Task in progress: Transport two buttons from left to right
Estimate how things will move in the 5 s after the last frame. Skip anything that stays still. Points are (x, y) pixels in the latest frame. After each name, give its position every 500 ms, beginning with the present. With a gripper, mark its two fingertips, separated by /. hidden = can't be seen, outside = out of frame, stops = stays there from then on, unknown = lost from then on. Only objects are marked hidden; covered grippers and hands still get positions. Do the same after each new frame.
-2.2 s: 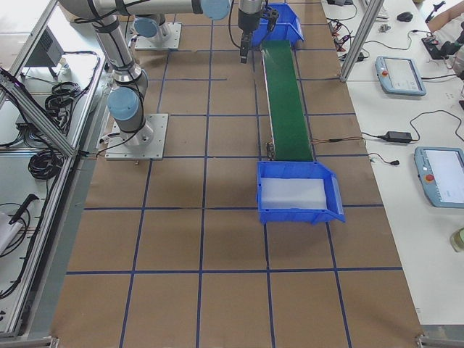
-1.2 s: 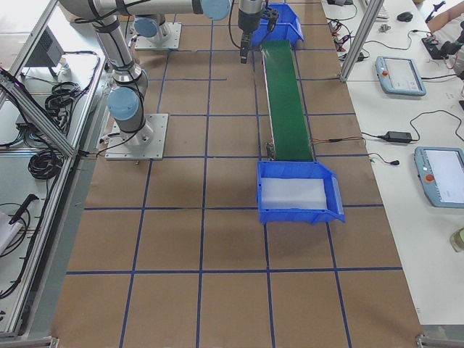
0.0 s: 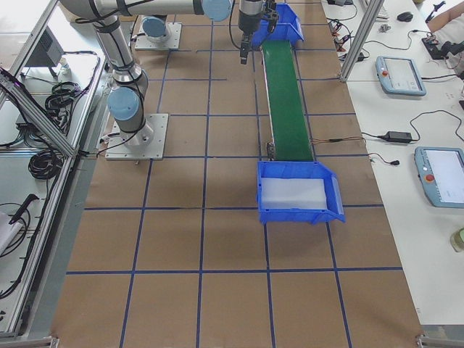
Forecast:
robot's left gripper: (264, 11)/(267, 20) (269, 19)/(272, 28) (269, 21)/(272, 30) (269, 23)/(272, 30) (269, 26)/(271, 31) (271, 27)/(272, 33) (272, 27)/(273, 33) (272, 29)/(273, 34) (271, 27)/(273, 35) (271, 23)/(274, 31) (268, 19)/(270, 27)

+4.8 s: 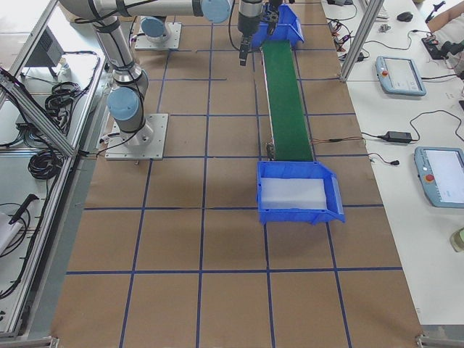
robot's left gripper: (269, 20)/(272, 28) (266, 18)/(267, 27) (264, 21)/(264, 28) (264, 21)/(263, 28) (263, 23)/(262, 31) (263, 24)/(263, 29) (264, 14)/(264, 18) (268, 13)/(269, 17) (276, 41)/(276, 46) (274, 43)/(274, 49) (272, 17)/(272, 26)

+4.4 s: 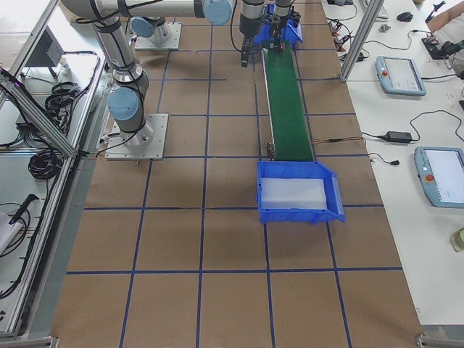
red push button: (277, 46) (277, 48) (278, 50) (278, 52) (278, 53) (278, 55) (279, 56) (279, 58) (279, 59) stops
robot's left gripper: (274, 44)/(274, 49) (272, 22)/(272, 32) (274, 0)/(277, 8) (273, 11)/(277, 18) (269, 20)/(274, 26) (270, 22)/(275, 28) (270, 25)/(274, 31) (271, 28)/(273, 31) (269, 13)/(271, 16) (268, 10)/(268, 13) (279, 38)/(278, 42)

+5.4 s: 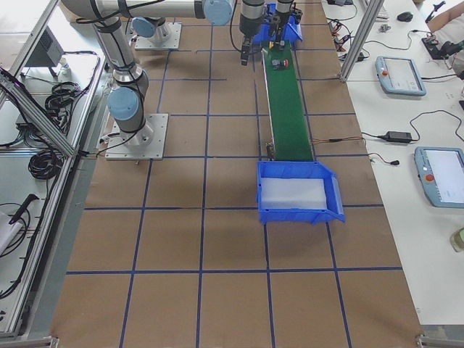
red push button: (280, 64) (280, 66) (281, 67) (281, 69) (281, 71) (281, 72) (282, 74) (282, 76) (282, 78) stops
yellow push button: (277, 45) (277, 47) (277, 48) (277, 50) (277, 52) (278, 53) (278, 55) (278, 56) (278, 58) stops
robot's left gripper: (276, 42)/(276, 46) (276, 35)/(275, 43) (274, 11)/(273, 22) outside/(257, 3) outside outside outside stops

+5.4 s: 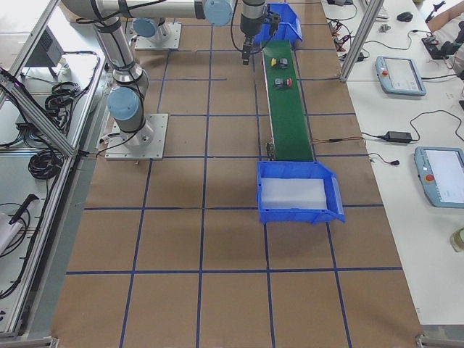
red push button: (283, 83) (284, 85) (284, 87) (284, 89) (285, 91) (285, 93) (285, 95) (286, 97) (286, 99) (287, 101) (289, 102)
robot's right gripper: (249, 49)/(246, 64) (257, 58)/(254, 73) (269, 72)/(267, 87) (278, 89)/(277, 104) (278, 93)/(277, 108) (278, 93)/(276, 108) (278, 92)/(276, 108) (277, 93)/(276, 108) (276, 92)/(275, 107) (277, 95)/(276, 107) (279, 98)/(279, 107)

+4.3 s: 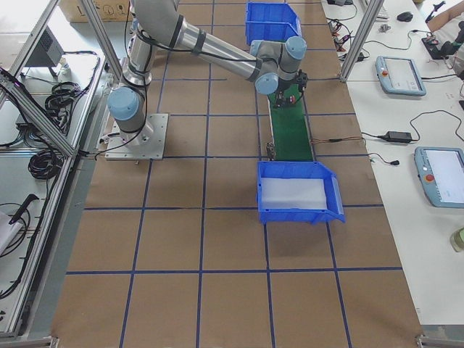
red push button: (286, 100) (288, 101) (290, 103) (297, 102) (303, 125) (304, 146) (301, 163) (300, 173) (300, 182) (301, 189) (300, 193)
robot's left gripper: outside outside outside outside outside outside outside outside outside outside outside/(243, 0)
robot's right gripper: (276, 92)/(275, 107) (279, 97)/(278, 106) (281, 100)/(281, 107) (290, 100)/(290, 106) (297, 122)/(298, 129) (296, 142)/(298, 150) (289, 164)/(291, 173) (282, 183)/(284, 193) (290, 183)/(292, 192) (292, 188)/(295, 197) (298, 185)/(302, 197)

